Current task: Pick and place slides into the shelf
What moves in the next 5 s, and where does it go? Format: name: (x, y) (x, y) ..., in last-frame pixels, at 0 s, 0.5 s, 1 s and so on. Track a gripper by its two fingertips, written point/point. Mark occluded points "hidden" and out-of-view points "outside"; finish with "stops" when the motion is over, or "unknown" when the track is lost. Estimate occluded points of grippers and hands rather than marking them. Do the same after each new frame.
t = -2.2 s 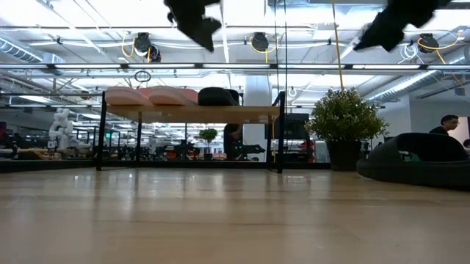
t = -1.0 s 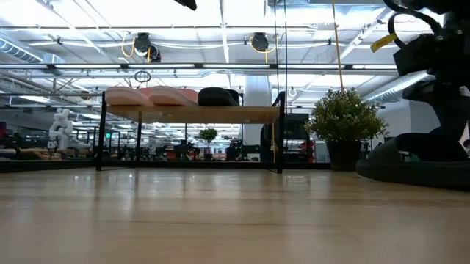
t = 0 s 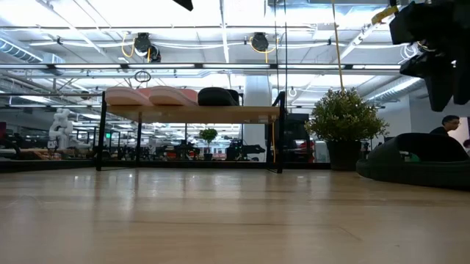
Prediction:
black slide sandal: (424, 162) (424, 162) (424, 162) (424, 162) (424, 163) (422, 162) (419, 163) (419, 162) (410, 135) (355, 62) (286, 22)
robot's left gripper: (183, 3)/(192, 9) (183, 3)/(192, 9) (182, 4)/(191, 10) (182, 4)/(191, 10) (182, 4)/(191, 10) (182, 4)/(191, 10) (182, 4)/(191, 10) (182, 4)/(191, 10) (178, 3)/(187, 10) outside/(168, 5) outside/(148, 5)
robot's right gripper: (462, 100)/(442, 106) (449, 119)/(429, 120) (435, 124)/(417, 125) (434, 129)/(417, 130) (424, 141)/(409, 139) (418, 143)/(404, 140) (403, 140)/(392, 136) (395, 142)/(391, 140) (388, 137)/(388, 137) (347, 44)/(347, 44) (279, 9)/(279, 9)

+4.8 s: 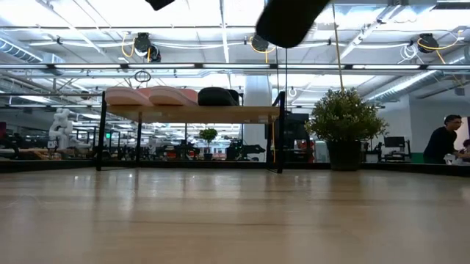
black slide sandal: (292, 11) (277, 40) (262, 68) (258, 80) (257, 88) (258, 91) (260, 93) stops
robot's left gripper: outside/(159, 5) outside/(139, 4) outside/(140, 9) stops
robot's right gripper: outside (259, 40)/(259, 40) (261, 59)/(261, 59) (257, 71)/(257, 71) (259, 73)/(259, 73) (261, 77)/(261, 77) (261, 80)/(261, 80) (262, 84)/(262, 83) (261, 86)/(261, 86) (261, 89)/(261, 88) (260, 90)/(260, 89)

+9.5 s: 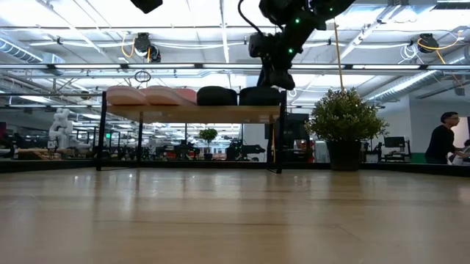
robot's left gripper: (138, 2)/(146, 12) (138, 2)/(146, 12) (138, 2)/(146, 12) (138, 2)/(146, 12) (138, 2)/(146, 12) outside outside (163, 8)/outside (121, 6)/outside (134, 43)/(133, 26) (131, 60)/(133, 47)
robot's right gripper: (262, 87)/(261, 82) (263, 88)/(262, 83) (266, 90)/(265, 85) (262, 88)/(260, 83) (259, 75)/(258, 70) outside outside outside/(320, 7) outside/(357, 3) (347, 51)/(346, 58) (348, 50)/(346, 56)

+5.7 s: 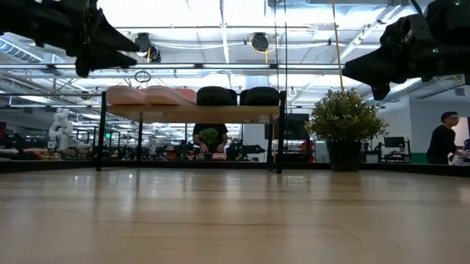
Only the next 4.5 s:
robot's left gripper: (137, 57)/(139, 45) (146, 73)/(148, 64) (133, 77)/(134, 67) (129, 90)/(131, 82) (125, 106)/(128, 96) stops

